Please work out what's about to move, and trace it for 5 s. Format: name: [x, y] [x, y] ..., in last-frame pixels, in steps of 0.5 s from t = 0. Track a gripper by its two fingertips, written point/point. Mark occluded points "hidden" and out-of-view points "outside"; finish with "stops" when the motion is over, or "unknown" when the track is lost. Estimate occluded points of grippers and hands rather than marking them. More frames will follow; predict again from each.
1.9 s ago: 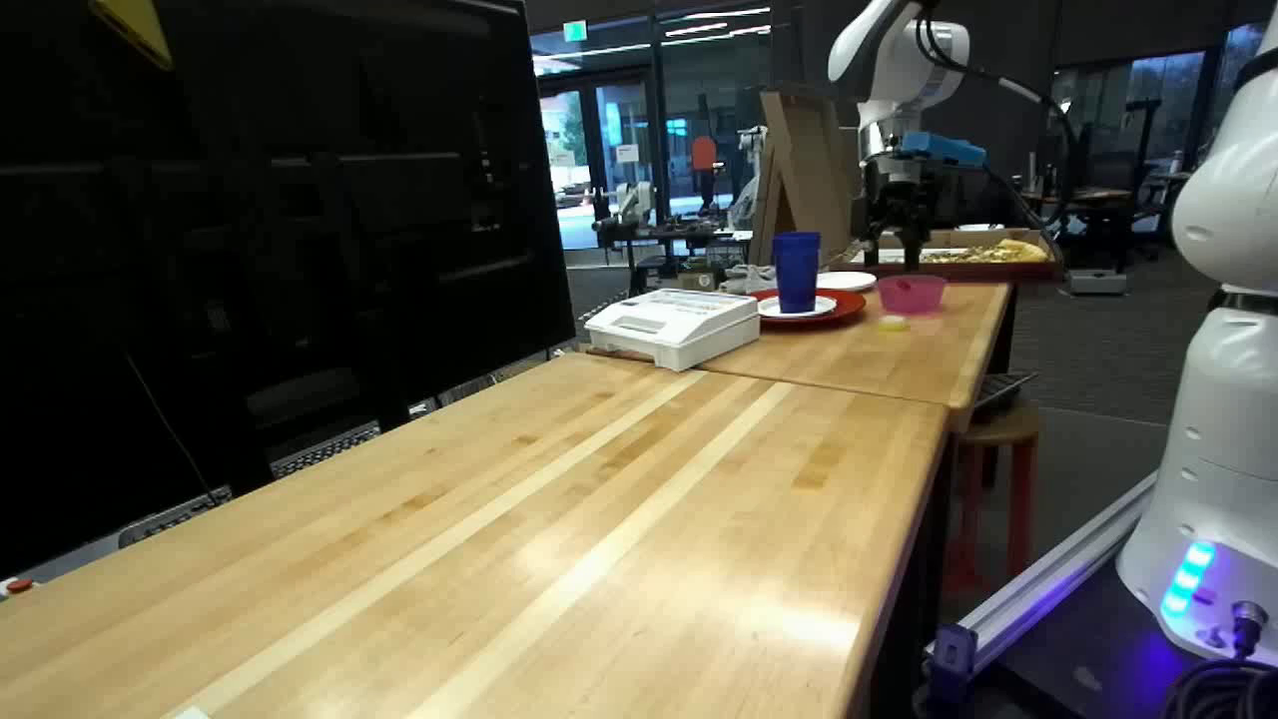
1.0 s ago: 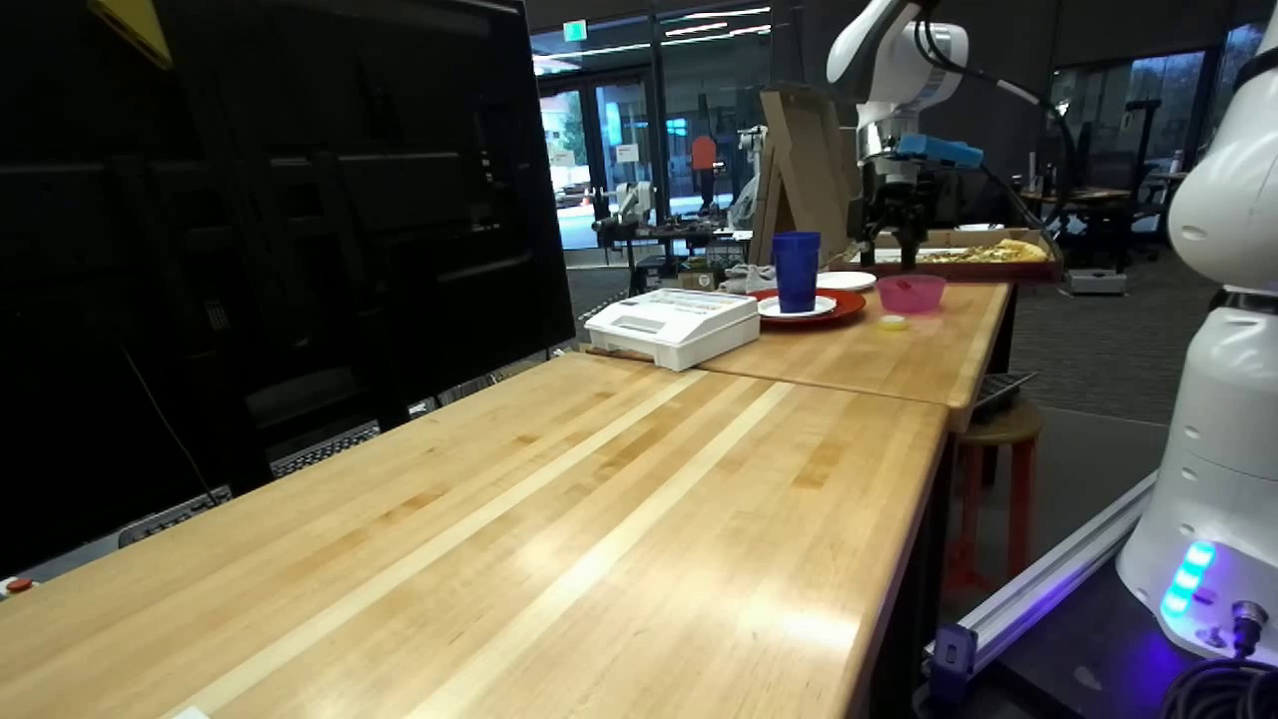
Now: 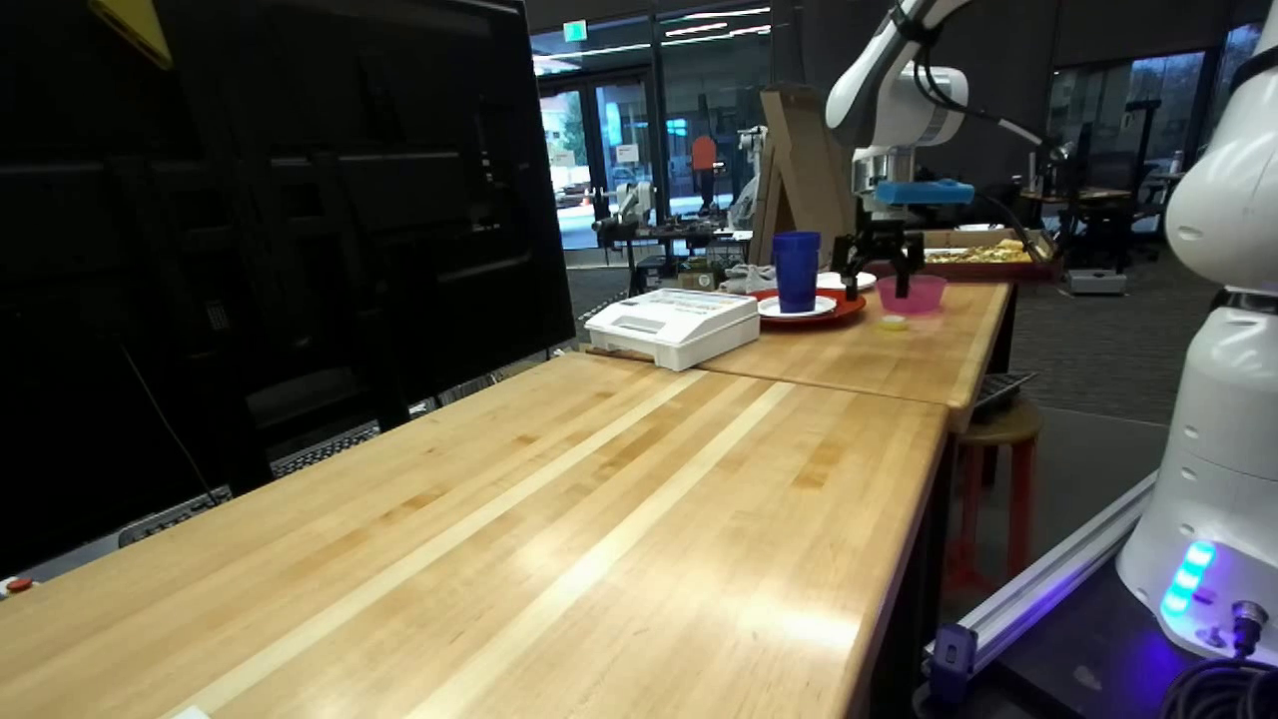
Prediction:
small yellow block: [893, 322] [893, 322] [893, 322] [893, 322] [893, 322] [893, 322] [892, 322] [889, 319] [889, 306] [889, 293] [889, 276]
gripper: [900, 301]/[853, 303] [898, 308]/[850, 311] [906, 312]/[856, 315] [916, 317]/[865, 319] [916, 323]/[865, 326] [916, 327]/[866, 329] [903, 327]/[875, 328] [902, 327]/[875, 328] [901, 321]/[874, 322] [901, 305]/[874, 307] [902, 280]/[875, 281]

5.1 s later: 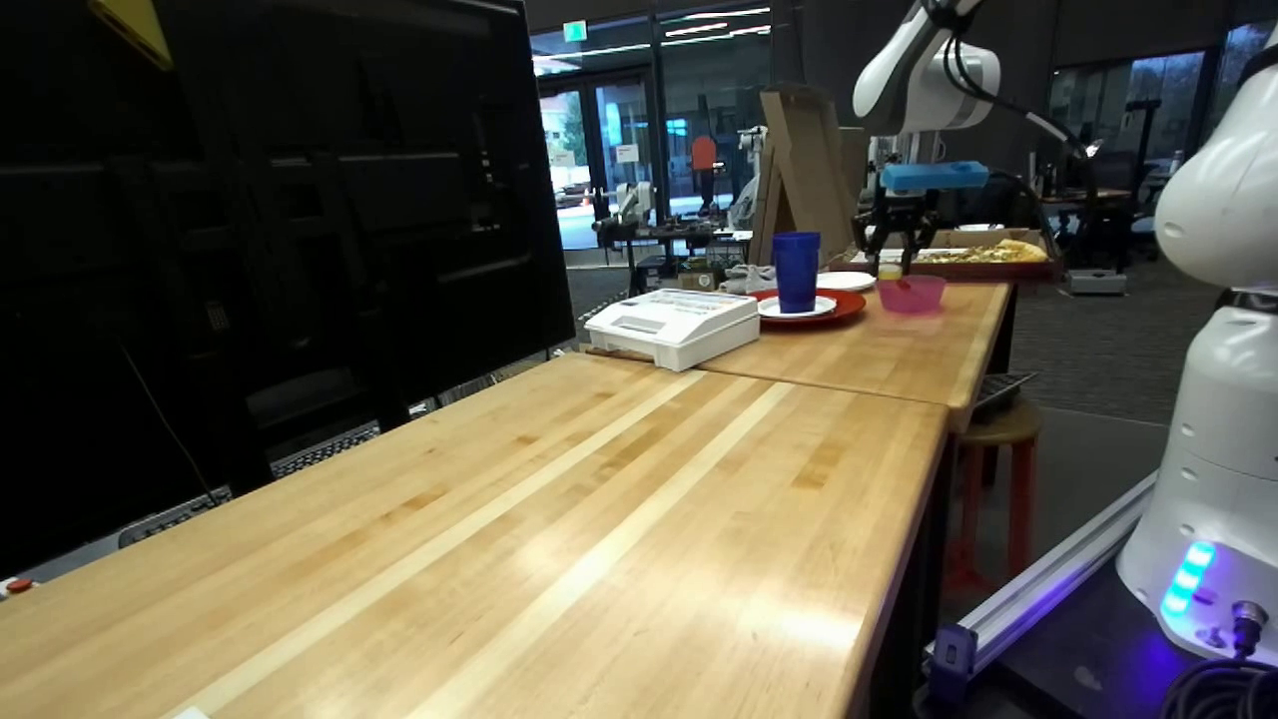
small yellow block: [889, 272] [884, 252] [875, 234] [859, 221] [842, 209] [828, 203] [819, 200] [811, 205] [807, 216] hidden hidden
gripper: [902, 276]/[875, 277] [896, 257]/[870, 259] [887, 241]/[861, 242] [870, 227]/[845, 228] [854, 212]/[829, 214] [836, 206]/[813, 209] [828, 204]/[805, 206] [822, 208]/[799, 211] [817, 219]/[794, 223] [826, 221]/[788, 227] [833, 218]/[791, 224]

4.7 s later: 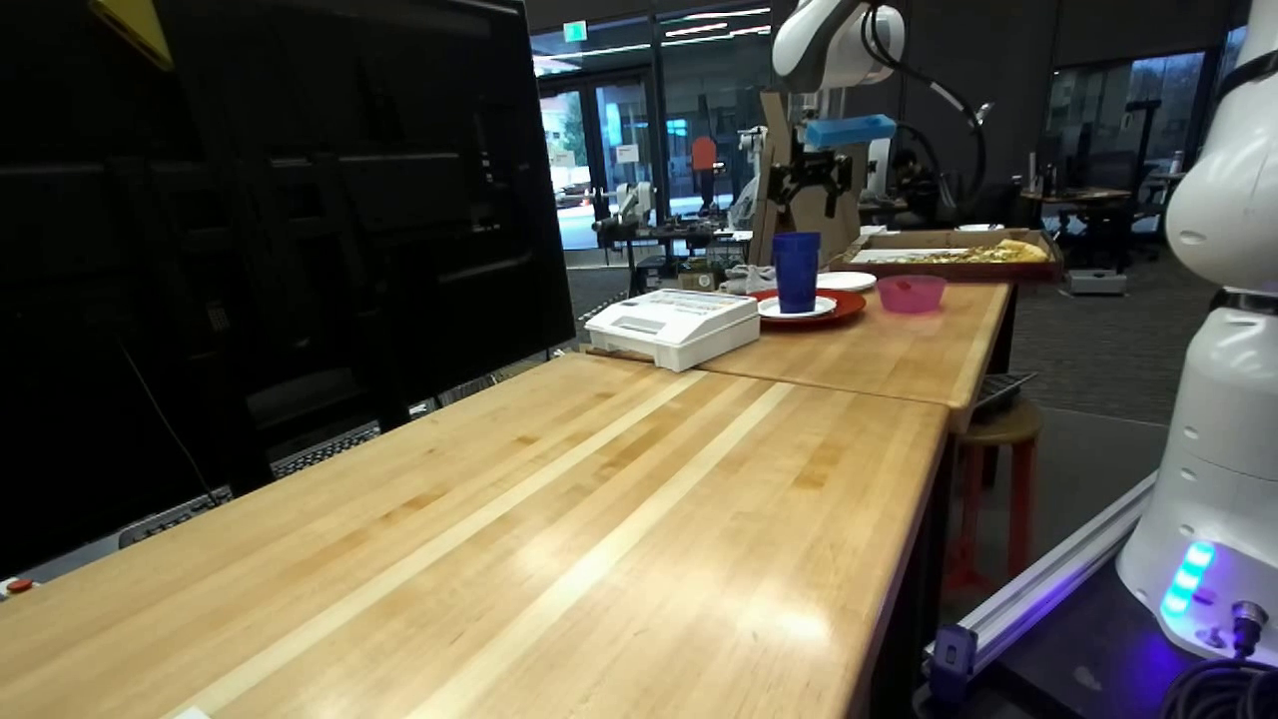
gripper: [828, 219]/[786, 226] [841, 219]/[798, 225] [861, 230]/[817, 234] [880, 236]/[834, 238] [894, 233]/[847, 235] [892, 201]/[845, 201] [906, 213]/[857, 212] [918, 227]/[867, 225] [910, 237]/[857, 231] stops

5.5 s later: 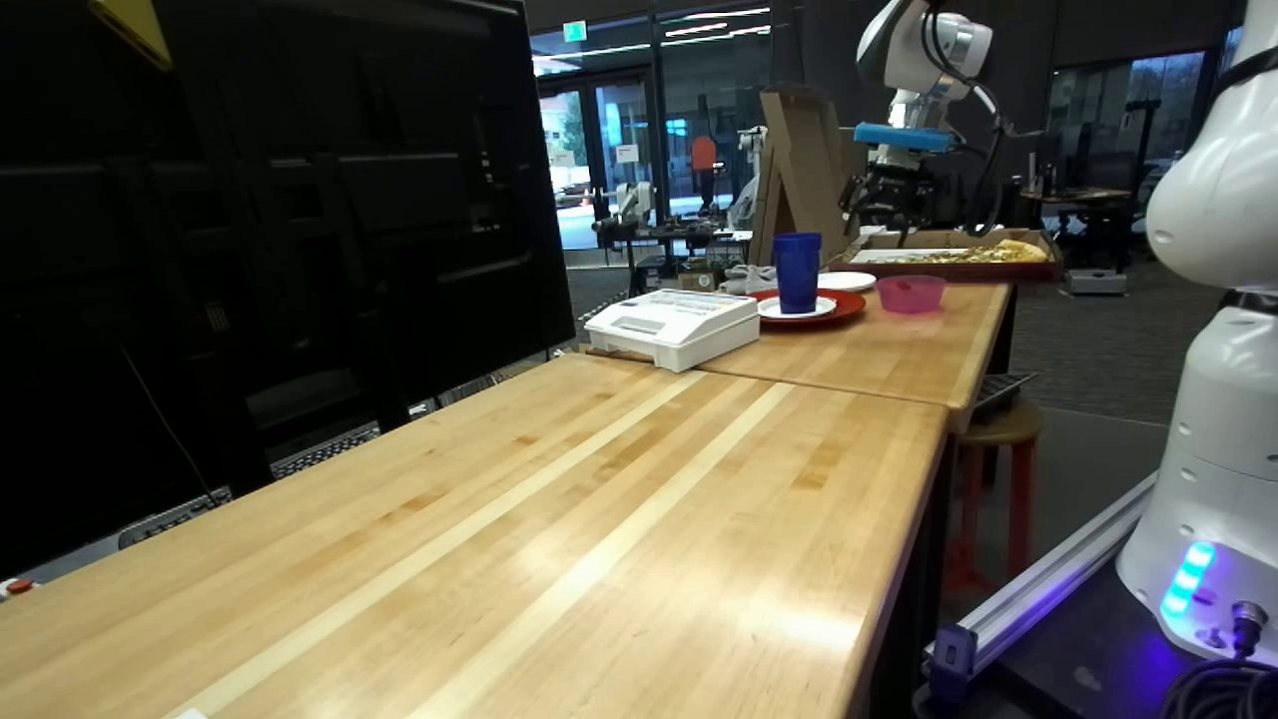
gripper: [898, 250]/[849, 239] [894, 255]/[850, 240] [922, 257]/[879, 242] [925, 259]/[884, 245] [920, 269]/[881, 254] [919, 279]/[882, 263] [924, 284]/[888, 269] [919, 289]/[886, 275] [919, 287]/[885, 272] stops

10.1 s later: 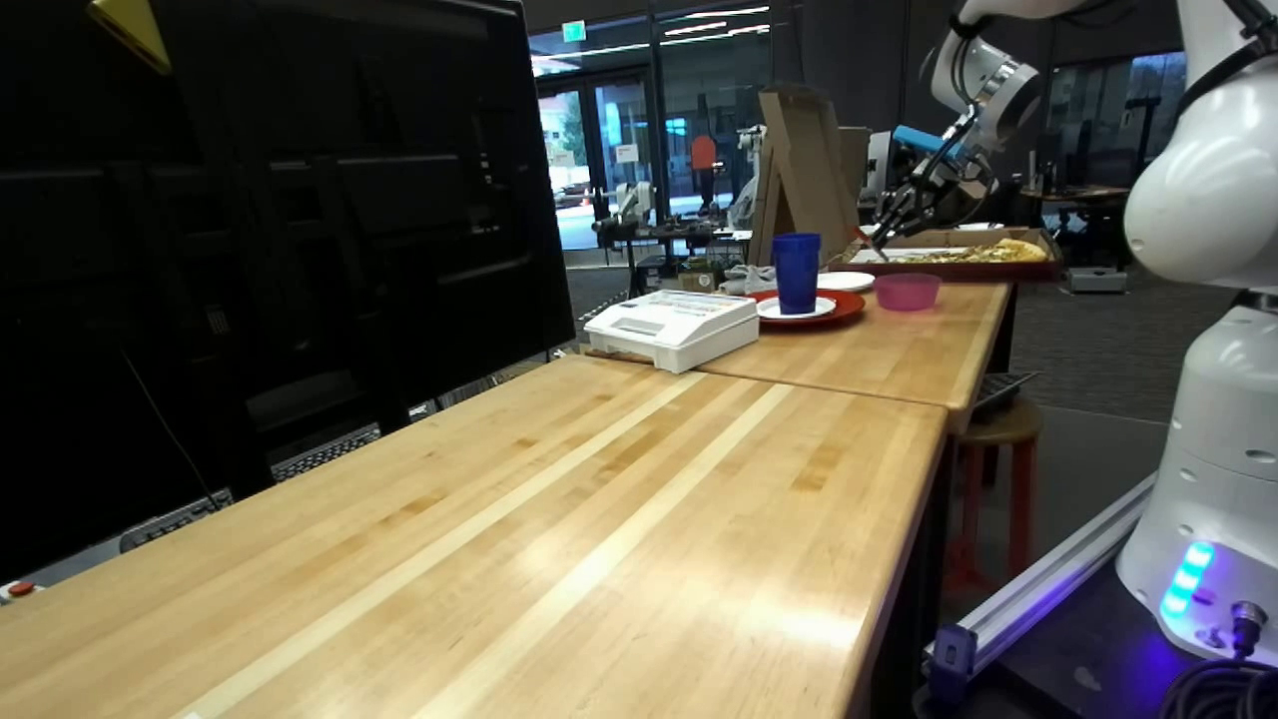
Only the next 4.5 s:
utensil with red handle: [875, 244] [862, 230] [849, 217] [837, 206] [824, 200] [812, 194] [806, 188] [803, 185] [800, 180] [797, 176]
gripper: [874, 248]/[870, 246] [860, 233]/[856, 231] [850, 219]/[846, 217] [837, 211]/[834, 208] [823, 211]/[819, 208] [813, 201]/[809, 198] [807, 195]/[803, 192] [803, 194]/[799, 190] stops

